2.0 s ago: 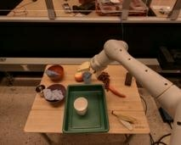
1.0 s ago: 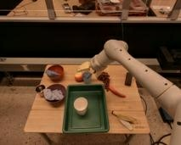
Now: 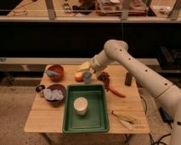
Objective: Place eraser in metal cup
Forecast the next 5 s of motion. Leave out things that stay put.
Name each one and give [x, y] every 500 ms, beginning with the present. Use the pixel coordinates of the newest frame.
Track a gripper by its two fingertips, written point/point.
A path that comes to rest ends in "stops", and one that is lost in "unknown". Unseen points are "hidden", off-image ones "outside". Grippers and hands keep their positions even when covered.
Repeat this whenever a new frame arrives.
robot's right gripper: [94, 75]/[78, 71] [94, 75]/[78, 71] [99, 71]/[81, 68] [120, 67]/[100, 63] [141, 67]/[119, 63] [142, 68]/[121, 63] [141, 69]/[120, 65] [138, 76]/[120, 72] [141, 79]/[125, 73] [141, 79]/[125, 73] [137, 81]/[122, 76]

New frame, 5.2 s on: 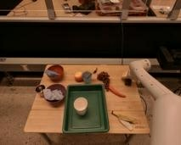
black eraser: [128, 79] [129, 79] [131, 79] [126, 78] [117, 78] [108, 77] [105, 77] [105, 76] [96, 72] [83, 65] [71, 60]
robot's right gripper: [137, 82]/[122, 77] [133, 82]/[126, 79] [129, 79]/[129, 78] [129, 75]/[128, 75] [115, 75]/[114, 75] [104, 76]/[104, 76] [102, 75]/[102, 76] [102, 76]/[102, 76] [96, 71]/[95, 71] [76, 64]/[76, 64] [67, 59]/[66, 60]

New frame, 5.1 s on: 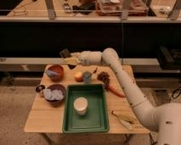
black eraser: [68, 59] [70, 56] [60, 56] [50, 62] [45, 68] [41, 71] [40, 72] [36, 73] [31, 79] [31, 85] [35, 88]
robot's right gripper: [67, 59]/[66, 60] [68, 57]/[68, 58] [60, 56]/[60, 57] [48, 64]/[47, 65] [44, 70]/[44, 70] [39, 73]/[39, 74] [39, 73]/[39, 74] [35, 75]/[35, 76] [30, 80]/[30, 81] [30, 87]/[30, 88] [34, 90]/[34, 91]

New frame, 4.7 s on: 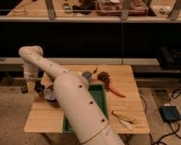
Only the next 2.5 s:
black eraser: [31, 88] [37, 88] [40, 86] stops
robot's right gripper: [30, 89]/[30, 90] [36, 90]/[36, 91] [38, 88]/[39, 88] stops

